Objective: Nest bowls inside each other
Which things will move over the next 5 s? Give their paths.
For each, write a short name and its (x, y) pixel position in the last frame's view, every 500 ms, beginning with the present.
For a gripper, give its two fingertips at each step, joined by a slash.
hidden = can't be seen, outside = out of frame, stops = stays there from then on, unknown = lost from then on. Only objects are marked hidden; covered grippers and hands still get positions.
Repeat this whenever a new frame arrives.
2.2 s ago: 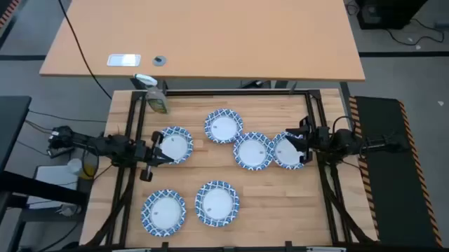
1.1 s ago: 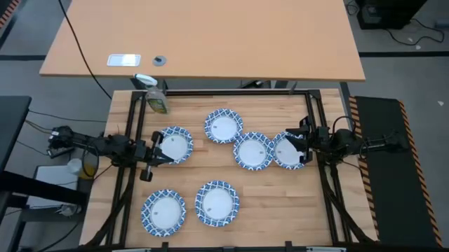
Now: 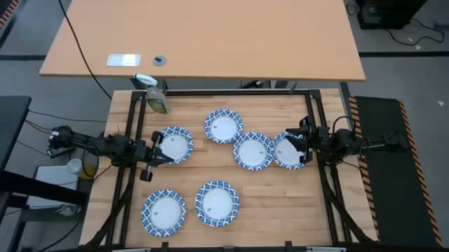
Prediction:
robot's left gripper: (174, 161)/(174, 161) (171, 158)/(171, 158) (165, 145)/(165, 145) (177, 139)/(177, 139) (195, 141)/(195, 142) (199, 148)/(199, 152) (197, 159)/(197, 163) (199, 167)/(199, 170) (197, 166)/(197, 170) (196, 169)/(195, 173) (207, 165)/(207, 169)
robot's right gripper: (286, 136)/(286, 129) (296, 124)/(297, 118) (302, 119)/(303, 113) (289, 121)/(290, 116) (272, 122)/(275, 116) (262, 141)/(264, 135) (253, 160)/(254, 154) (245, 166)/(246, 159) (249, 164)/(250, 158) (255, 164)/(256, 158) (275, 153)/(278, 148)

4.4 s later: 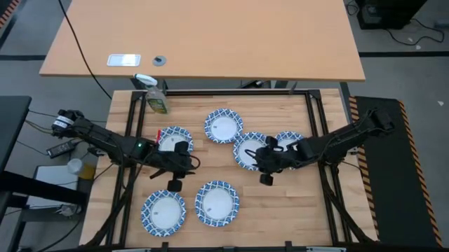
blue patterned paper plate: (290, 150) (290, 150) (290, 156) (289, 169) (287, 182) (288, 185) (288, 185) (291, 194) stops
blue patterned paper plate: (253, 151) (253, 151) (253, 153) (253, 157) (253, 161) stops
robot's left gripper: (196, 169)/(195, 173) (205, 166)/(205, 170) (212, 159)/(211, 163) stops
robot's right gripper: (253, 165)/(254, 158) (270, 155)/(272, 150) (290, 156)/(292, 151) (287, 174)/(290, 169) (289, 207)/(291, 202) (288, 162)/(292, 157) (283, 158)/(287, 154) (291, 169)/(294, 164) (278, 163)/(281, 160) (274, 164)/(276, 163) (273, 161)/(274, 160)

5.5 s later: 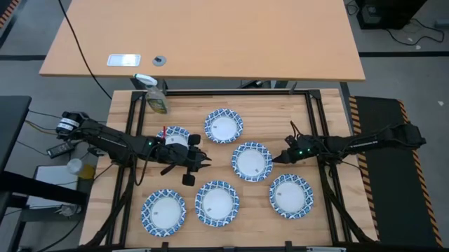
blue patterned paper plate: (252, 162) (251, 162) (249, 164) (247, 166) (247, 166) (246, 167) (246, 168) (251, 176) (269, 186) (288, 194) (292, 192)
robot's right gripper: (272, 160)/(274, 160) (270, 160)/(272, 160) (269, 160)/(270, 160) (268, 160)/(269, 160) (265, 160)/(268, 159) (262, 160)/(264, 159) (262, 160)/(262, 160) (263, 164)/(264, 164) (269, 163)/(269, 163) (293, 176)/(294, 175) (296, 172)/(297, 171)

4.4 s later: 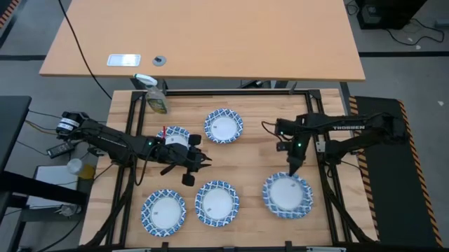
blue patterned paper plate: (287, 195) (292, 193) (296, 191) stops
robot's left gripper: (212, 160)/(211, 164) (213, 160)/(212, 164) (213, 160)/(212, 164) (213, 160)/(213, 164) (212, 160)/(211, 164) (209, 169)/(209, 173) (206, 174)/(205, 178) (206, 172)/(206, 176) stops
robot's right gripper: (290, 176)/(290, 176) (296, 172)/(297, 171) (302, 175)/(303, 172) (300, 171)/(302, 167) (262, 149)/(264, 145) (243, 138)/(245, 137) (239, 132)/(243, 132) (239, 125)/(243, 125) (235, 125)/(238, 125) stops

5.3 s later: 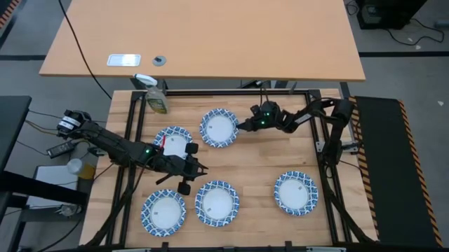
blue patterned paper plate: (219, 128) (224, 134) (226, 134) (226, 134) (236, 144) (249, 156) (261, 169) (276, 184) (290, 188) stops
robot's right gripper: (236, 127)/(237, 126) (239, 128)/(239, 128) (244, 132)/(245, 132) (244, 131)/(244, 131) (250, 138)/(250, 138) (261, 144)/(261, 144) (277, 165)/(277, 165) (294, 180)/(294, 180) (306, 182)/(306, 182) (310, 179)/(311, 178) (309, 179)/(312, 177)

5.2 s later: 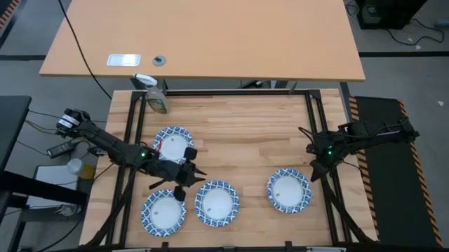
blue patterned paper plate: (173, 145) (173, 145) (173, 145) (173, 145) (173, 145) (175, 145) (187, 145) (198, 145) (202, 145) stops
robot's left gripper: (206, 175)/(205, 179) (206, 175)/(205, 179) (207, 172)/(206, 176) (206, 172)/(205, 176) (203, 168)/(203, 172) (181, 148)/(182, 152) (185, 143)/(185, 147) (212, 144)/(212, 149) (203, 146)/(203, 150) (188, 145)/(189, 150) (191, 147)/(192, 152)
robot's right gripper: (312, 182)/(316, 180) (304, 180)/(306, 179) (283, 171)/(283, 168) (265, 174)/(266, 170) (237, 159)/(238, 151) (225, 158)/(226, 151) (229, 157)/(230, 149) (233, 152)/(235, 145) (229, 145)/(232, 142) (220, 143)/(224, 140) (219, 141)/(222, 139)

